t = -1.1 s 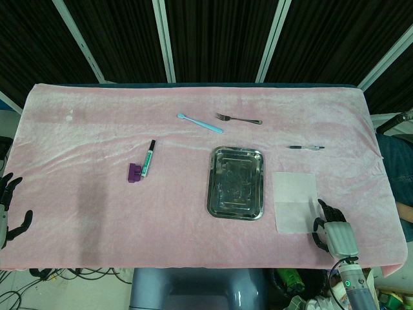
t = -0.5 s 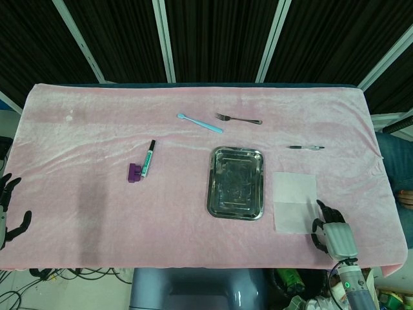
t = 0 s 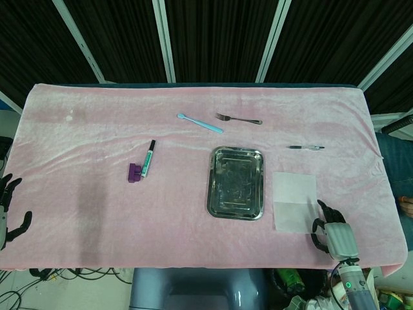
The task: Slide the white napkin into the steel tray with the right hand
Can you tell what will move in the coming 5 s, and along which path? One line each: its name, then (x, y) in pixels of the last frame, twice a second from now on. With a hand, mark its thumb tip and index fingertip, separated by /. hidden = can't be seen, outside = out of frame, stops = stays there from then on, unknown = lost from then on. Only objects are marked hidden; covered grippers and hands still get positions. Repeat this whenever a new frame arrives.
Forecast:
white napkin: (296, 203) (288, 199) (273, 194) (256, 191) (246, 190) (237, 185) stops
right robot hand: (313, 234)/(314, 232) (304, 231)/(305, 228) (288, 225)/(290, 222) (273, 221)/(275, 218) (263, 218)/(264, 216) (252, 214)/(253, 211) (252, 212)/(253, 209) (252, 212)/(254, 209) (250, 212)/(251, 210) stops

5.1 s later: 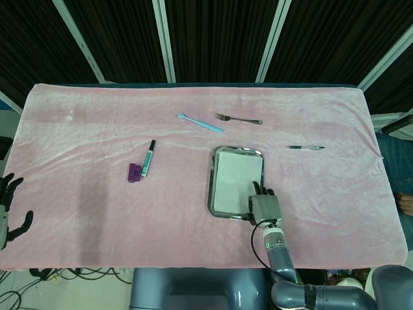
right robot hand: (250, 214)/(251, 211) (249, 213)/(248, 206) (249, 215)/(245, 199) (245, 211)/(240, 190) (240, 204)/(236, 184) (237, 201)/(233, 181) (237, 201)/(232, 181) (237, 201)/(231, 182) (236, 202)/(231, 183) (236, 201)/(232, 182) (242, 197)/(238, 176)

